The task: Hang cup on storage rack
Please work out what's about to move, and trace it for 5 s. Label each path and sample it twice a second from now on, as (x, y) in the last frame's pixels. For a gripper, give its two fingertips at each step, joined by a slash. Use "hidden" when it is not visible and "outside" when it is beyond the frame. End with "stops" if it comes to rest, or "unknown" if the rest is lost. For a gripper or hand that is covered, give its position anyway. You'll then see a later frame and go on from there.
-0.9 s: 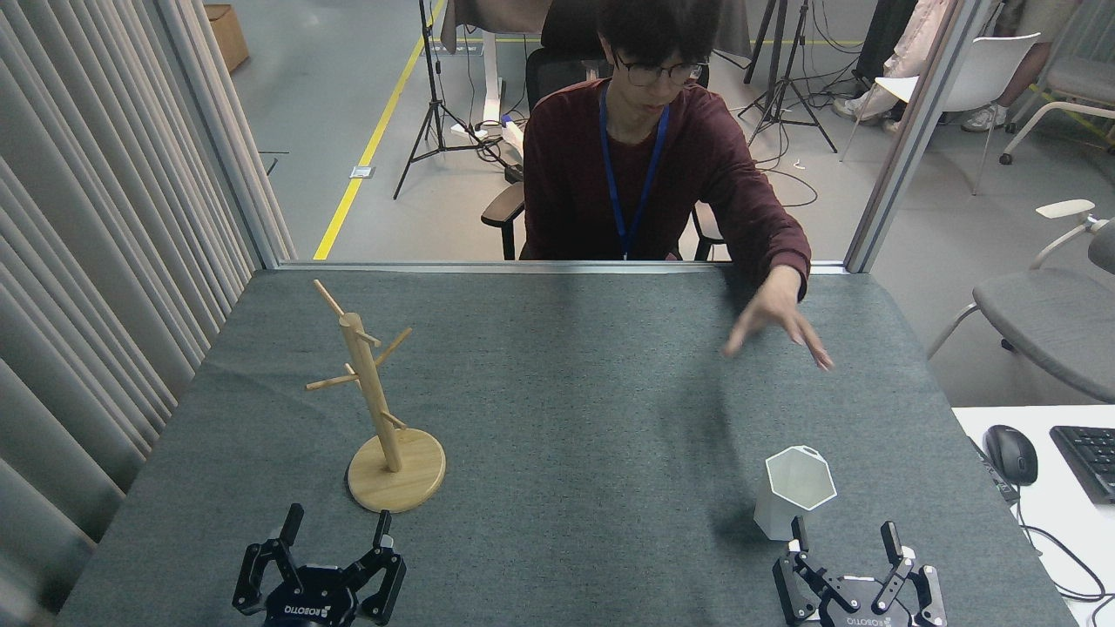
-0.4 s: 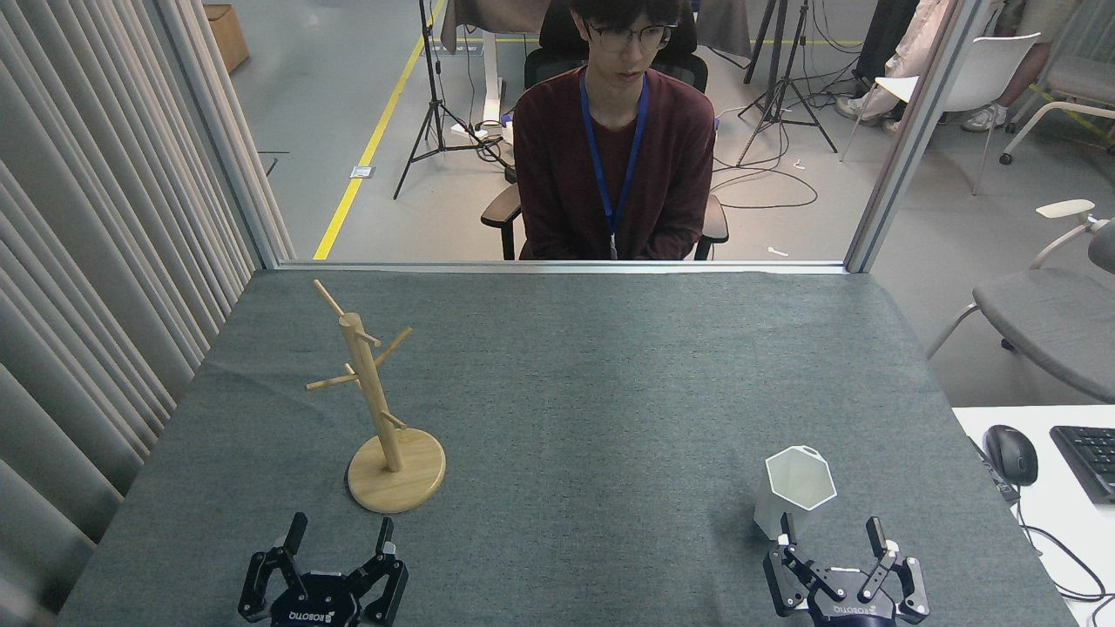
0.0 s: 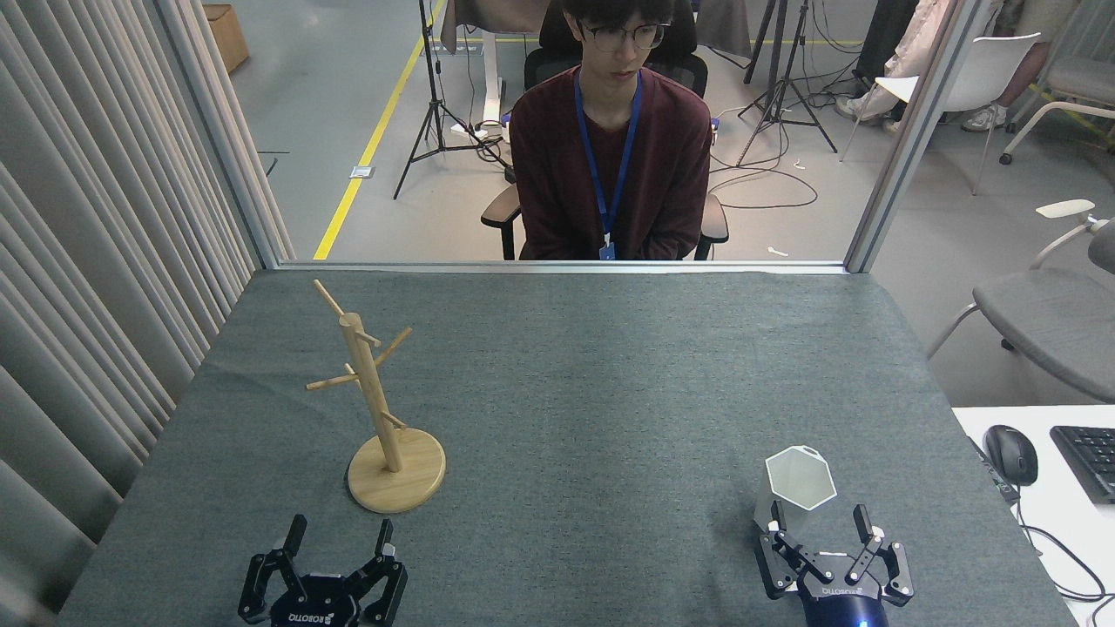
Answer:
white hexagonal cup: (793, 491) (793, 491) (789, 489) (775, 437) (679, 427) (585, 458) (558, 473) (544, 482) (543, 485) (544, 486) (499, 475)
robot's left gripper: (307, 514)/(386, 517) (306, 516)/(386, 519) (305, 517)/(384, 520) (314, 511)/(393, 516) (459, 474)/(530, 508) (505, 468)/(573, 510) (521, 468)/(589, 515) (527, 466)/(587, 506) (540, 465)/(578, 490) (541, 465)/(578, 491) (524, 466)/(563, 490)
robot's right gripper: (853, 505)/(777, 504) (838, 488)/(765, 487) (817, 477)/(767, 477) (817, 434)/(770, 434) (677, 388)/(625, 403) (604, 447)/(550, 468) (580, 455)/(525, 479) (563, 468)/(508, 494) (577, 471)/(495, 511) (580, 441)/(490, 486) (781, 479)/(703, 475)

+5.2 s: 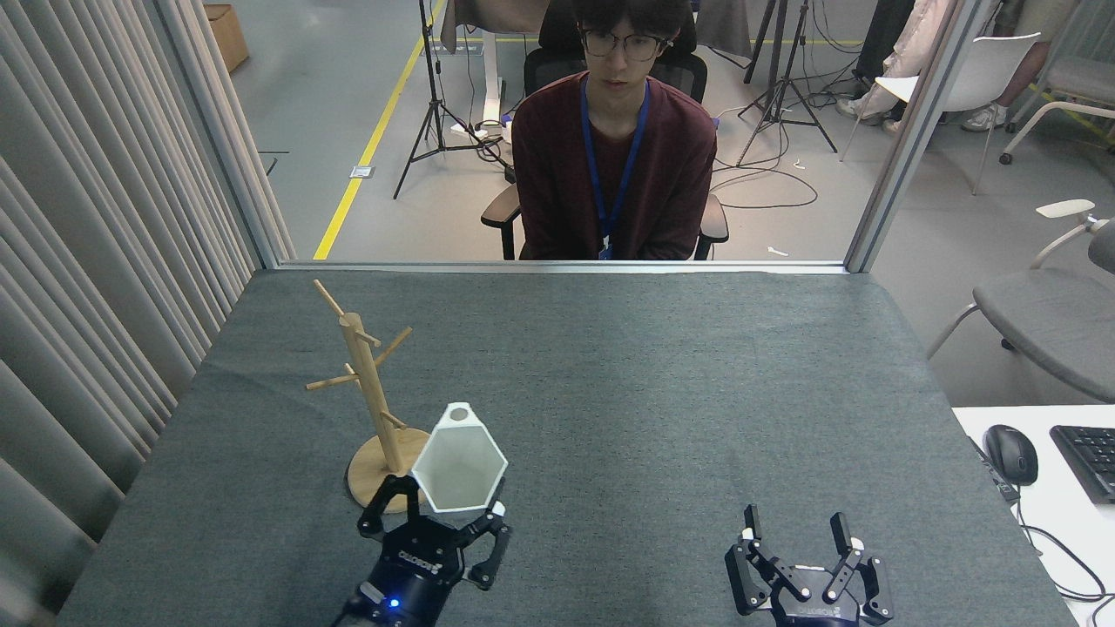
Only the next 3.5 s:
white hexagonal cup: (460, 465) (321, 450) (282, 429) (305, 425) (342, 424) stops
robot's left gripper: (458, 449)/(500, 467) (295, 444)/(340, 448) (253, 421)/(297, 422) (275, 415)/(318, 419) (304, 413)/(366, 425) (317, 434)/(389, 450) (301, 489)/(380, 498) (306, 500)/(387, 509)
robot's right gripper: (829, 511)/(750, 507) (854, 514)/(774, 511) (853, 514)/(773, 511) (852, 512)/(772, 510) (852, 511)/(772, 508) (851, 512)/(772, 509) (851, 511)/(772, 508) (856, 519)/(775, 520)

